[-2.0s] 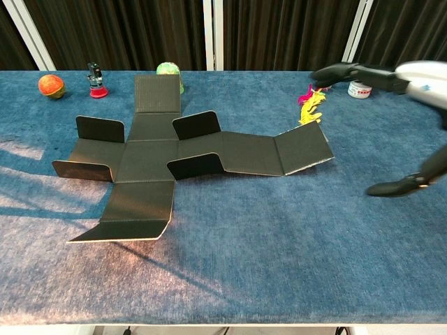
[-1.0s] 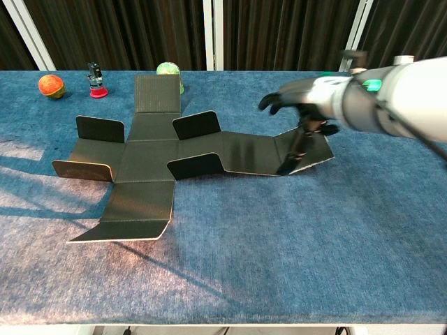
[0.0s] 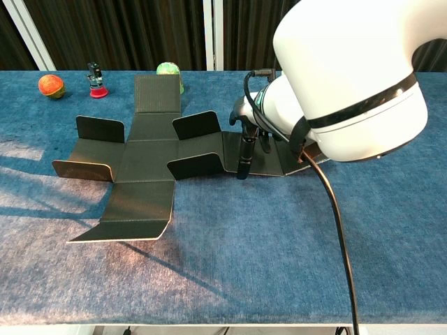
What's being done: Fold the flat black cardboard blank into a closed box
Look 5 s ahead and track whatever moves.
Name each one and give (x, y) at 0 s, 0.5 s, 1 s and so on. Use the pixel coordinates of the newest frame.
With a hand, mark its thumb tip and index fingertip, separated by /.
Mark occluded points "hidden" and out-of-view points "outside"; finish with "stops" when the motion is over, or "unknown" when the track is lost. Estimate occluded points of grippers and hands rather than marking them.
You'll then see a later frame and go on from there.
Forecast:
black cardboard box: (175, 155) (175, 155) (173, 156) (179, 148) (177, 149) (185, 154) (196, 154) (200, 154) (197, 151) (191, 147) (174, 139)
left robot hand: outside outside outside (26, 166)/(47, 88) (73, 166)/(88, 91) (109, 168)/(136, 89) (141, 177)/(162, 99) (145, 184)/(164, 115) (156, 191)/(160, 125) (159, 191)/(155, 129) (148, 177)/(137, 120)
right robot hand: (241, 178)/(231, 124) (241, 180)/(233, 128) (239, 175)/(230, 126) (256, 158)/(237, 105) (252, 162)/(234, 107) (253, 153)/(220, 101) (255, 141)/(202, 94) (251, 137)/(187, 96) (242, 131)/(174, 94) (236, 134)/(167, 87) (246, 137)/(187, 74)

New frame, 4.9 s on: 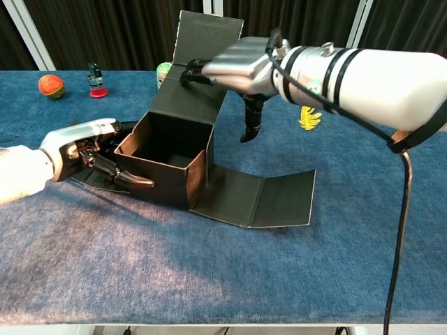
black cardboard box: (182, 144) (145, 115) (87, 59) (105, 41) (121, 50) (135, 76) (148, 104) (154, 125) (157, 136) (160, 141) (161, 142)
left robot hand: (154, 184)/(145, 126) (126, 148)/(105, 98) (77, 77)/(54, 63) (89, 39)/(70, 50) (100, 61)/(81, 55) (113, 99)/(100, 68) (130, 137)/(119, 89) (142, 161)/(132, 110) (145, 174)/(138, 123) (144, 181)/(141, 127) (145, 182)/(142, 126)
right robot hand: (242, 141)/(182, 82) (262, 121)/(208, 40) (369, 65)/(398, 3) (288, 40)/(293, 0) outside outside (193, 87)/(150, 0) (189, 115)/(119, 15) (189, 133)/(126, 68) (208, 158)/(140, 94) (211, 163)/(140, 102)

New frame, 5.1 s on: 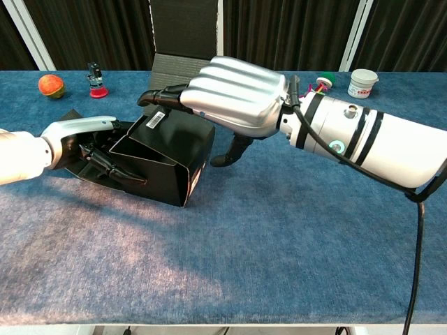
black cardboard box: (161, 142) (166, 144) (167, 145) (168, 147) (169, 147) (170, 143) (172, 143) (171, 144) (169, 143) (169, 140) (174, 143)
left robot hand: (146, 181)/(142, 126) (149, 184)/(146, 128) (149, 186)/(147, 128) (151, 187)/(149, 129) (152, 186)/(149, 128) (155, 184)/(150, 127) (158, 184)/(151, 128) (157, 184)/(150, 128) (155, 186)/(148, 128) (152, 189)/(145, 127) (143, 193)/(145, 123)
right robot hand: (211, 163)/(139, 103) (200, 158)/(142, 114) (202, 163)/(150, 127) (209, 175)/(160, 138) (213, 177)/(158, 135) (236, 179)/(183, 141) (235, 185)/(185, 147) (224, 183)/(181, 156) (223, 174)/(183, 150) (234, 165)/(175, 125) (256, 165)/(190, 103)

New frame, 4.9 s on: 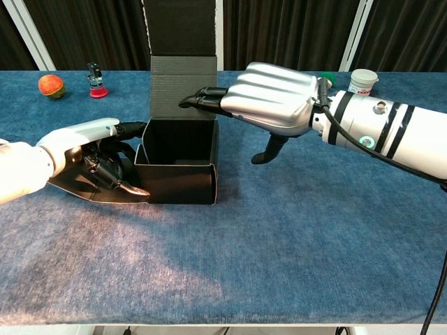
black cardboard box: (174, 143) (174, 143) (174, 143) (167, 144) (161, 133) (147, 66) (169, 63) (172, 90) (170, 99) (165, 113) (168, 122)
left robot hand: (149, 194)/(147, 126) (121, 188)/(136, 111) (88, 158)/(101, 64) (75, 146)/(83, 46) (67, 137)/(71, 34) (104, 186)/(117, 126) (112, 133)/(119, 96) (118, 87)/(123, 71) (128, 74)/(132, 67) (117, 104)/(124, 89) (125, 103)/(155, 86)
right robot hand: (252, 161)/(179, 105) (272, 182)/(234, 98) (228, 184)/(227, 114) (188, 187)/(208, 125) (168, 171)/(199, 117) (159, 93)/(199, 64) (184, 88)/(218, 62) (184, 122)/(213, 81) (176, 137)/(207, 89) (176, 151)/(203, 103) (178, 160)/(203, 109)

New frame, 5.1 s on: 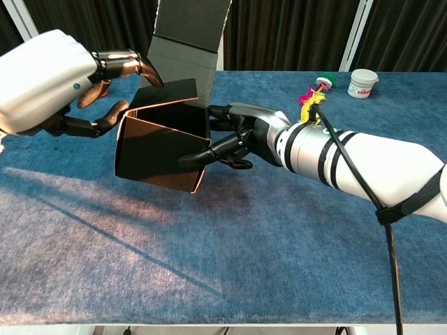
black cardboard box: (168, 124) (175, 134) (175, 142) (175, 144) (176, 144) (175, 142) (177, 133) (183, 129) (185, 134) stops
left robot hand: (127, 103)/(161, 86) (134, 126)/(173, 128) (135, 151)/(170, 148) (136, 161)/(170, 154) (138, 168)/(168, 161) (135, 162)/(164, 155) (129, 162)/(163, 138) (119, 170)/(156, 112) (111, 171)/(137, 86) (123, 169)/(138, 92) (150, 169)/(158, 103)
right robot hand: (179, 161)/(203, 110) (188, 174)/(205, 117) (192, 181)/(205, 121) (193, 183)/(205, 122) (193, 184)/(205, 123) (190, 181)/(204, 121) (190, 173)/(207, 115) (197, 168)/(214, 111) (205, 178)/(218, 116) (256, 151)/(252, 84) (312, 90)/(301, 22)

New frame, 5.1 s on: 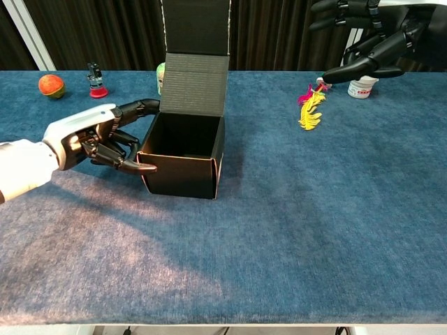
black cardboard box: (186, 135) (193, 128) (194, 119) (191, 144) (184, 145) (183, 146) (184, 148) (187, 150) (189, 147) (188, 143) (188, 143)
left robot hand: (156, 169)/(163, 105) (168, 163)/(168, 112) (170, 155)/(166, 105) (162, 160)/(165, 104) (158, 163)/(158, 110) (150, 175)/(158, 112) (115, 173)/(127, 98) (76, 161)/(93, 80) (68, 159)/(91, 75) (67, 156)/(89, 70) (58, 149)/(77, 59)
right robot hand: (323, 77)/(312, 8) (319, 100)/(309, 34) (275, 101)/(280, 59) (175, 55)/(198, 23) (189, 127)/(176, 60) (204, 144)/(185, 70) (204, 146)/(182, 76) (204, 147)/(181, 90) (204, 152)/(188, 112) (208, 141)/(191, 101) (222, 122)/(191, 54)

